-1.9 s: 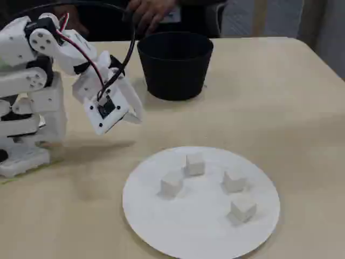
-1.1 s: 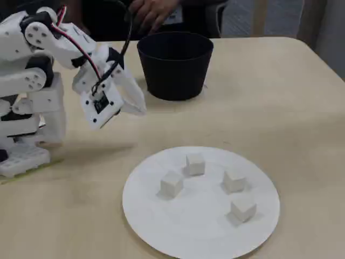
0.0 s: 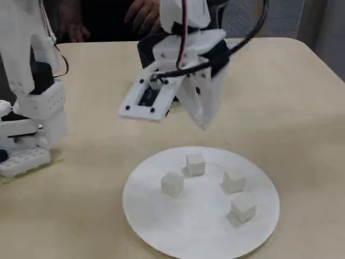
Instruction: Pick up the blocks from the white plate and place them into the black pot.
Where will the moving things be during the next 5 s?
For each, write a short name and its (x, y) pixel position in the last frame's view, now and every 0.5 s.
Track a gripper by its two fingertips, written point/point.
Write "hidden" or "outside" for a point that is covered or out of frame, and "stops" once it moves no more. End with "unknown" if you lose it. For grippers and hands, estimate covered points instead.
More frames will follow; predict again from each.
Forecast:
white cube block: (243, 208) (243, 208) (243, 208) (250, 202) (256, 195) (271, 168) hidden (175, 28) hidden hidden hidden
gripper: (204, 127)/(204, 127) (215, 172)/(215, 172) (222, 187)/(255, 207) (226, 196)/(254, 216) (241, 208)/(252, 215) (276, 147)/(291, 146) outside (171, 34)/(175, 26) (177, 44)/(186, 24) (190, 46)/(191, 46) (163, 115)/(163, 115)

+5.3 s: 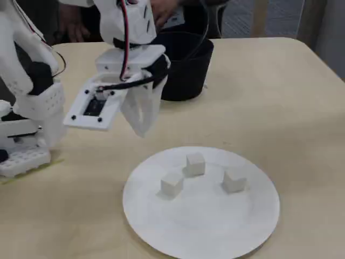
white cube block: (172, 184) (172, 184) (172, 184) (172, 184) (197, 138) (217, 42) (190, 19) hidden hidden hidden hidden
gripper: (143, 136)/(144, 136) (137, 150)/(179, 164) (143, 171)/(185, 193) (150, 175)/(180, 190) (179, 179)/(191, 182) (219, 18)/(228, 8) (189, 31)/(193, 22) (187, 40)/(198, 17) (202, 60)/(202, 60) (211, 130)/(211, 130) (221, 161)/(221, 161)

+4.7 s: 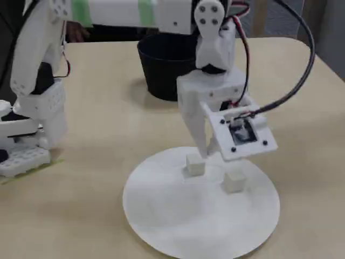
white cube block: (235, 180) (235, 180) (235, 180) (230, 181) (233, 183) (264, 62) (196, 13) (184, 35) hidden hidden hidden
gripper: (208, 155)/(208, 155) (220, 164)/(253, 157) (211, 178)/(256, 171) (217, 180)/(237, 177) (223, 183)/(235, 181) (254, 71)/(268, 63) (193, 20)/(197, 11) (180, 40)/(183, 32) (181, 44)/(185, 34) (204, 86)/(204, 86) (184, 130)/(184, 130)

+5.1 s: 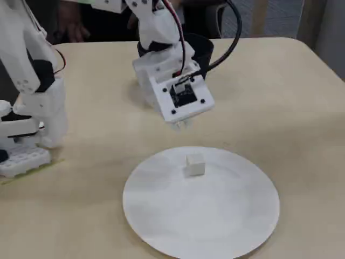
white cube block: (196, 164) (196, 164) (195, 164) (191, 163) (208, 130) (203, 23) (174, 27) (174, 50) hidden hidden hidden
gripper: (181, 132)/(186, 130) (168, 147)/(209, 139) (169, 163)/(206, 157) (179, 167)/(192, 165) (210, 137)/(222, 132) (198, 29)/(204, 19) (172, 32)/(175, 22) (168, 39)/(180, 3) (187, 48)/(187, 48) (174, 68)/(174, 68) (137, 106)/(137, 106)

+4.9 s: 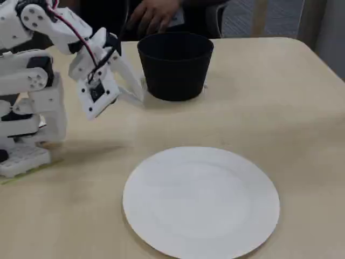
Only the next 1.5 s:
gripper: (139, 103)/(139, 103) (131, 123)/(131, 123) (131, 121)/(131, 121) (130, 119)/(130, 119)

